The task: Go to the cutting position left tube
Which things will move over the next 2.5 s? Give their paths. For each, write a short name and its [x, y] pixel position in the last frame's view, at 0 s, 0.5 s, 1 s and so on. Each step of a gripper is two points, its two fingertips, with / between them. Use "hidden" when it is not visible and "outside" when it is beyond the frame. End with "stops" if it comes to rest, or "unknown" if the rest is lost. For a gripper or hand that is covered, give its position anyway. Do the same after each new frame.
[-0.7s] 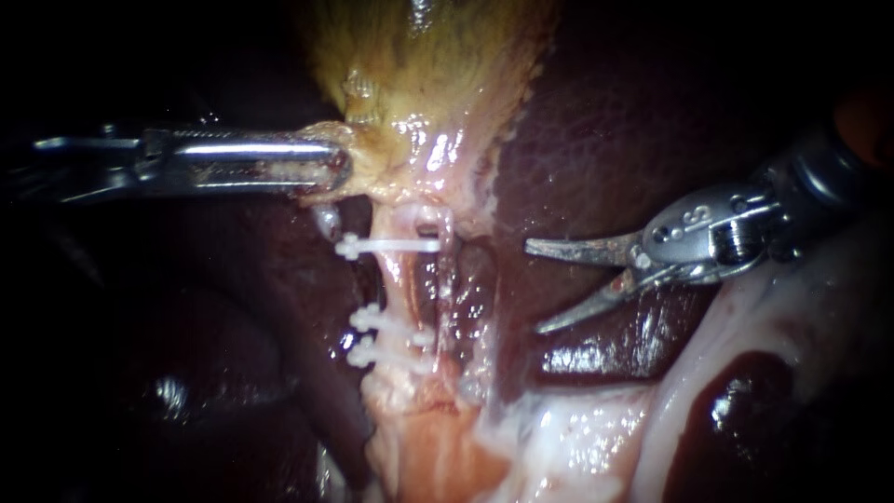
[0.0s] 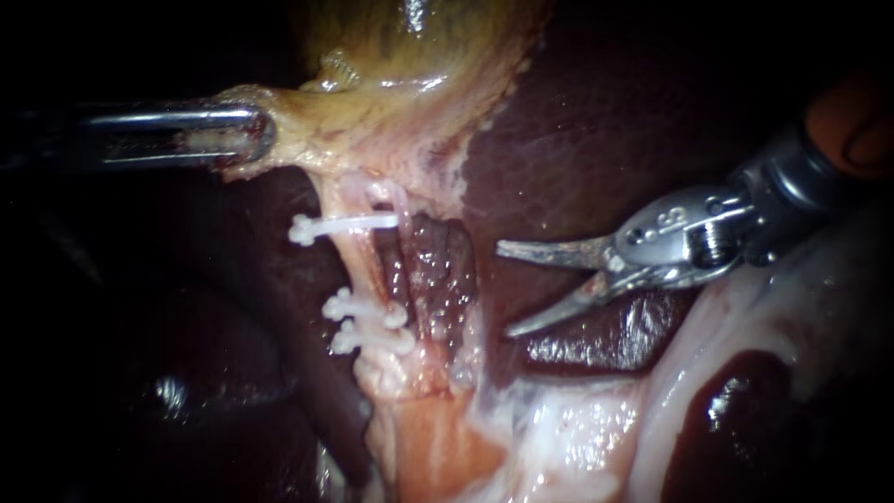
right gripper: [496, 247]/[506, 333] [408, 251]/[408, 334] [390, 249]/[388, 326] [374, 248]/[361, 317] [339, 252]/[317, 314] [299, 256]/[286, 317]

